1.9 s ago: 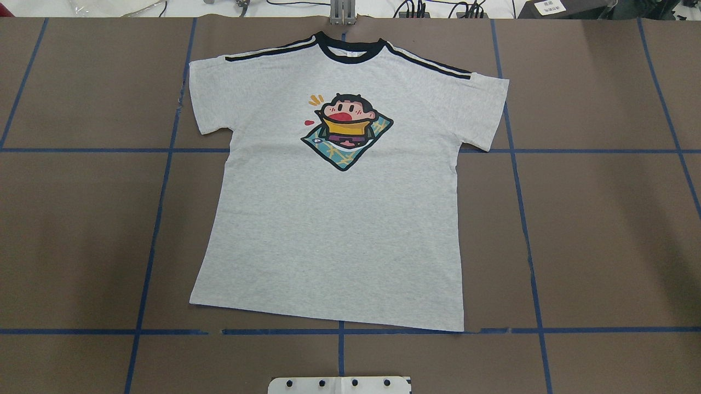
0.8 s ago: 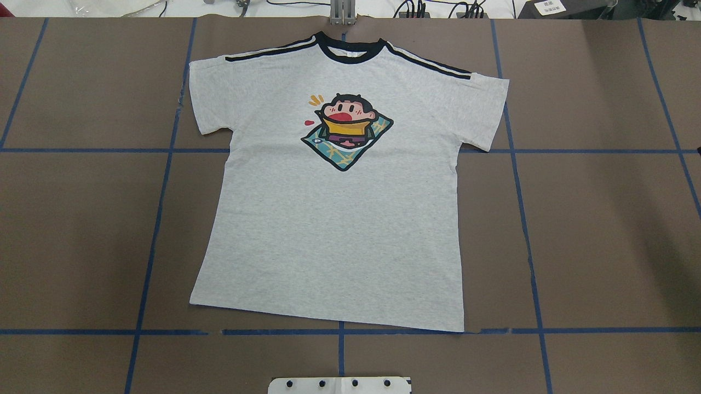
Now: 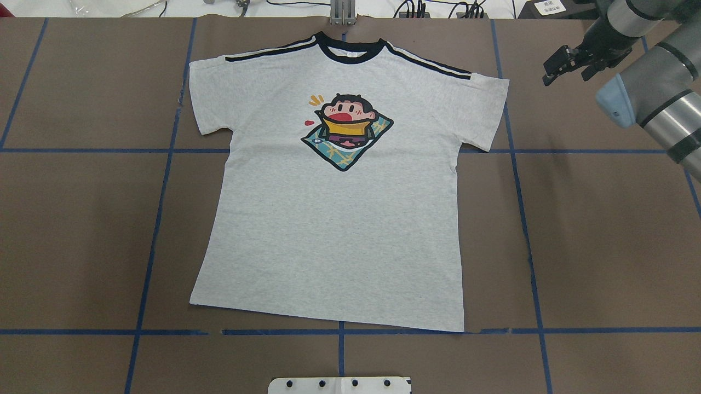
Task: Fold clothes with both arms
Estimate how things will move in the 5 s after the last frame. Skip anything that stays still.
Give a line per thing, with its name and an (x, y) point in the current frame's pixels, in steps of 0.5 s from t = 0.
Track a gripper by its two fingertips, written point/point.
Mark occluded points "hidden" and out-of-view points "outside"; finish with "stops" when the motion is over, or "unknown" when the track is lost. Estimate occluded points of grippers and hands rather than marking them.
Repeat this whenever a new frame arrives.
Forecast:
robot's right gripper: (545, 83)/(581, 79) (514, 78)/(547, 77) (499, 74)/(531, 80) (494, 75)/(521, 81) (492, 80)/(514, 84) (502, 83)/(504, 84) (481, 76)/(481, 76) (427, 81)/(428, 82) (414, 72)/(415, 72) (414, 63)/(420, 64) (392, 55)/(422, 61)

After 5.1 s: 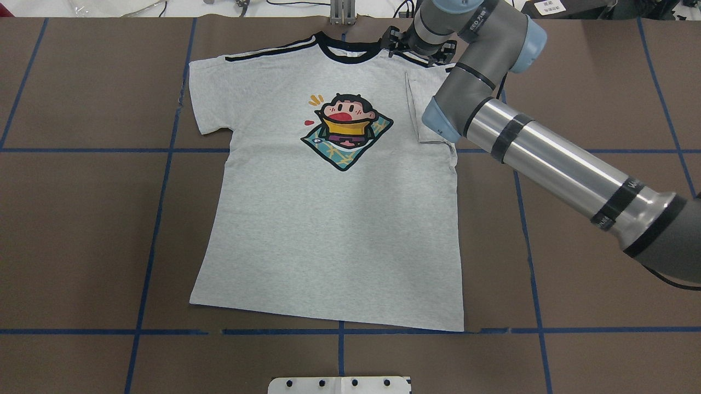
robot's left gripper: outside (53, 72)/(89, 75) (131, 70)/(165, 70) (164, 67)/(196, 64) (173, 67)/(202, 64) (182, 66)/(197, 65) (185, 68)/(199, 67) (189, 70)/(197, 70) (198, 66)/(198, 66) (238, 56)/(238, 56) (277, 67)/(277, 66)
robot's right gripper: (394, 56)/(429, 63) (446, 60)/(482, 73) (517, 47)/(552, 67) (560, 73)/(595, 93) (579, 87)/(614, 106) (584, 91)/(618, 110) stops

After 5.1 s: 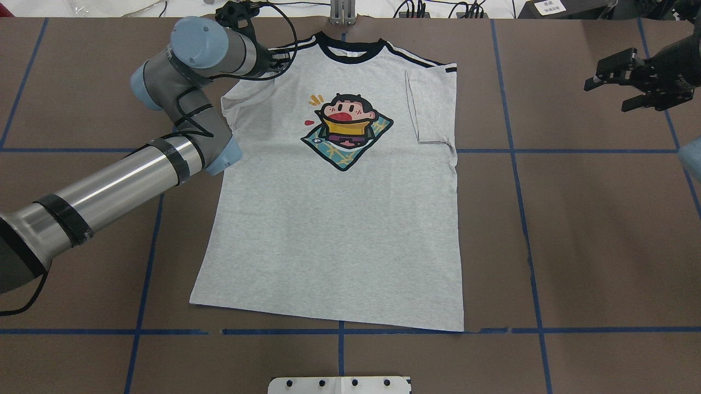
robot's left gripper: (279, 68)/(280, 68) (281, 67)/(285, 66) (273, 70)/(298, 64) (264, 102)/(290, 94) (226, 147)/(254, 139) (211, 162)/(241, 154) (208, 164)/(239, 155) (207, 164)/(238, 155) (197, 169)/(227, 161) (194, 173)/(224, 164) (203, 215)/(236, 202)
robot's right gripper: (587, 87)/(621, 106) (585, 86)/(620, 104) (568, 90)/(603, 110) (513, 148)/(550, 168) (454, 238)/(491, 261) (440, 303)/(477, 328) (440, 317)/(474, 342) (444, 320)/(466, 336) (448, 322)/(460, 331) (455, 323)/(456, 323) (465, 324)/(466, 324)

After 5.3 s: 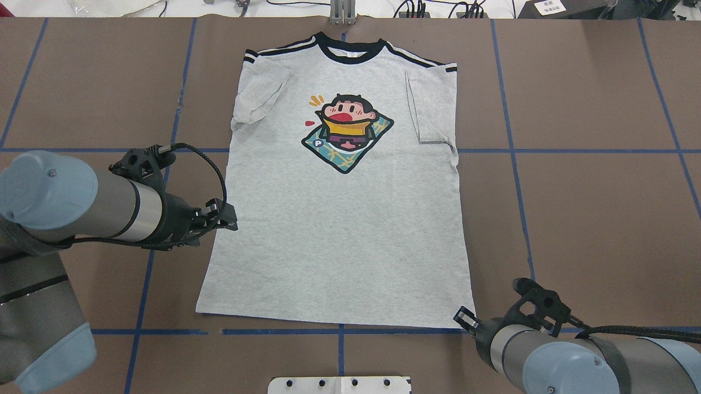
grey cartoon T-shirt: (343, 189) (343, 190) (344, 190) (344, 190) (344, 190) (344, 190) (344, 190) (345, 198) (347, 217) (349, 237) (346, 215)
robot's left gripper: (200, 240)/(235, 226) (199, 290)/(233, 272) (197, 318)/(231, 299) (195, 320)/(225, 303) (190, 319)/(220, 303) (191, 318)/(217, 304) (204, 310)/(205, 310) (206, 313)/(207, 313) (208, 363)/(209, 362) (212, 372)/(213, 371) (210, 276)/(211, 276)
robot's right gripper: (471, 326)/(471, 327) (474, 327)/(474, 328) (472, 327)/(473, 328) (472, 327)/(473, 328) (472, 328)/(472, 328) (472, 328)/(472, 328) (471, 328)/(471, 328) (473, 329)/(473, 330) (495, 360)/(495, 361) (508, 371)/(509, 371) (482, 295)/(483, 295)

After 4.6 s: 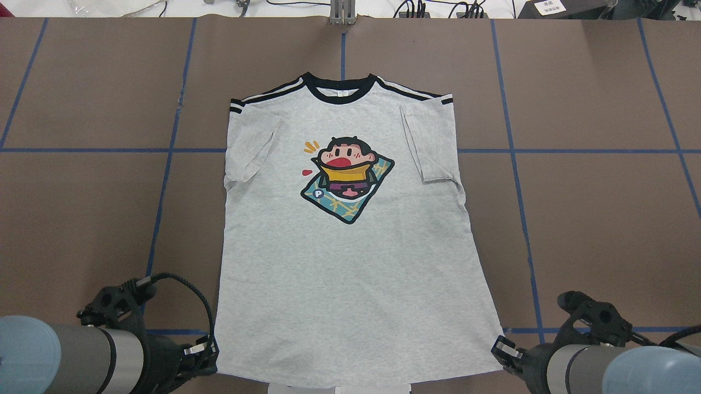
grey cartoon T-shirt: (349, 240) (346, 210) (346, 172) (345, 166) (344, 159) stops
robot's left gripper: (212, 366)/(213, 365) (210, 259)/(210, 259) (212, 167)/(212, 167) (204, 134)/(204, 134) (219, 124)/(220, 124) (219, 117)/(220, 117) (212, 113)/(217, 112) (205, 101)/(211, 99) (211, 103)/(214, 102) (199, 111)/(210, 108) (180, 109)/(213, 97)
robot's right gripper: (508, 366)/(508, 367) (476, 279)/(477, 279) (478, 184)/(478, 184) (479, 139)/(480, 139) (460, 118)/(460, 118) (455, 108)/(455, 108) (449, 100)/(452, 101) (435, 87)/(464, 103) (433, 142)/(467, 165) (435, 177)/(463, 206) (440, 188)/(467, 215)

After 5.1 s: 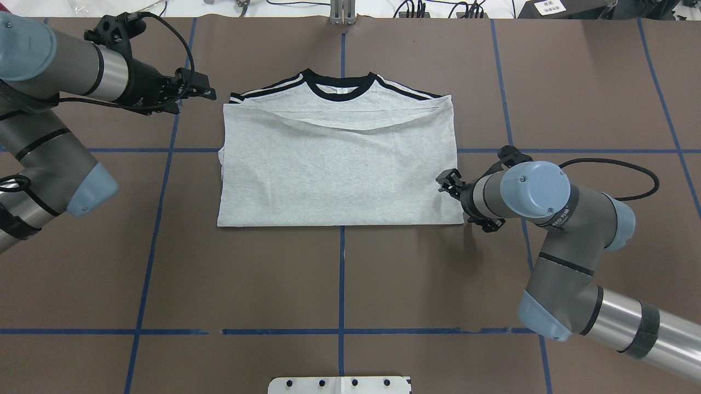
grey cartoon T-shirt: (342, 154) (342, 154) (342, 154) (342, 155) (348, 162) (374, 194) (395, 268) (399, 275) stops
robot's left gripper: (179, 109)/(213, 96) (180, 107)/(214, 94) (177, 104)/(211, 91) (173, 104)/(207, 91) (173, 102)/(208, 89) (193, 109)/(226, 91) (202, 157)/(236, 133) (216, 211)/(250, 184) (238, 254)/(274, 231) (242, 267)/(276, 246) (239, 275)/(270, 256)
robot's right gripper: (443, 190)/(469, 217) (447, 195)/(470, 219) (444, 202)/(465, 225) (452, 214)/(455, 217) (461, 221)/(462, 222) (482, 274)/(483, 275) outside outside (456, 259)/(495, 296) (472, 183)/(503, 220) (471, 181)/(502, 218)

